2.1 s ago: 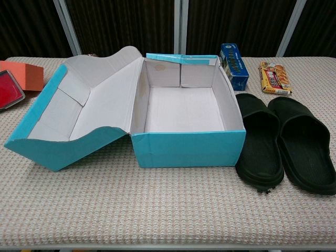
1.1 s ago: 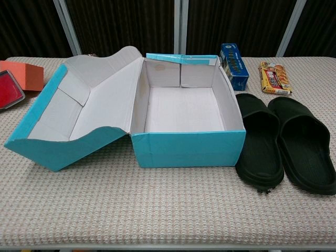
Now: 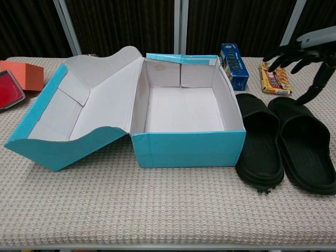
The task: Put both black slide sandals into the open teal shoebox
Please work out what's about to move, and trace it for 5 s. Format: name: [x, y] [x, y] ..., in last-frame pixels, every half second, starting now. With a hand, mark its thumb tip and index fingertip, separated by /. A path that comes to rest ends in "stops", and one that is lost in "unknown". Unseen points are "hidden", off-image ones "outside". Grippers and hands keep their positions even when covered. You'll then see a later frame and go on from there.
black slide sandal: [257, 141] [257, 141] [257, 141] [257, 141] [257, 140] [257, 140] [257, 141] [258, 134] [285, 98] [300, 51] [230, 46]
five-fingered robot hand: [297, 103]/[269, 70] [264, 114]/[245, 89] [263, 118]/[248, 95] [261, 118]/[248, 96] [260, 117]/[247, 97] [259, 117]/[248, 97] [260, 116]/[250, 97] [263, 109]/[252, 90] [298, 69]/[285, 49] [316, 17]/[302, 0] [250, 19]/[239, 0]

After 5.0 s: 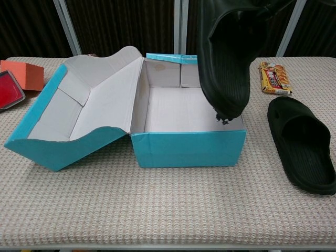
black slide sandal: [230, 46] [185, 48] [159, 62] [149, 83] [140, 83] [142, 88] [149, 97] [153, 102] stops
five-fingered robot hand: [250, 19]/[239, 0] [200, 26]/[191, 5] [172, 43]/[164, 25] [160, 63]/[151, 45] [151, 62]/[143, 45] [156, 76]/[147, 57] [165, 90]/[154, 69] [169, 94]/[158, 75] [173, 91]/[163, 67] [202, 66]/[196, 41] [245, 29]/[246, 9]

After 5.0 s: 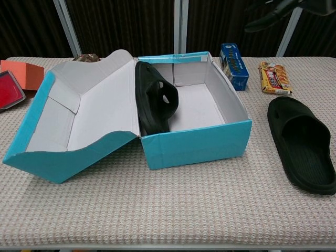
black slide sandal: [303, 145] [303, 145] [303, 145] [303, 145] [303, 145] [303, 146] [304, 147] [307, 140] [315, 107] [309, 59] [267, 56]
five-fingered robot hand: [245, 29]/[246, 9] [330, 82]/[322, 37] [330, 117]/[303, 82] [314, 125]/[291, 95] [313, 127]/[291, 100] [313, 126]/[292, 103] [310, 124]/[291, 103] [314, 117]/[296, 95] [331, 84]/[313, 59] [333, 33]/[318, 12] [282, 25]/[271, 7]

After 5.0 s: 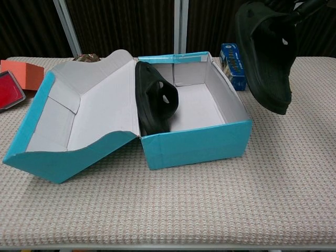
black slide sandal: [267, 56] [238, 53] [214, 62] [195, 75] [193, 83] [195, 88] [196, 93] [197, 98] [200, 102] [200, 107] [200, 108]
five-fingered robot hand: [282, 25]/[271, 7] [252, 24]/[243, 6] [227, 35]/[219, 19] [208, 50]/[200, 35] [205, 62]/[197, 47] [208, 67]/[200, 54] [209, 74]/[197, 61] [211, 78]/[197, 67] [205, 73]/[192, 45] [194, 56]/[182, 32] [159, 56]/[148, 39]

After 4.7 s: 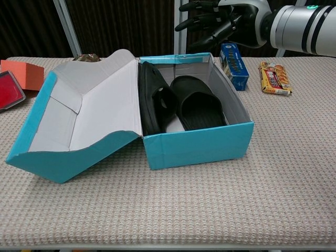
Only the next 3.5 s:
five-fingered robot hand: [189, 48]/[175, 29] [139, 61]/[129, 46] [139, 79]/[131, 61] [156, 44]/[151, 24] [227, 43]/[231, 16] outside outside outside

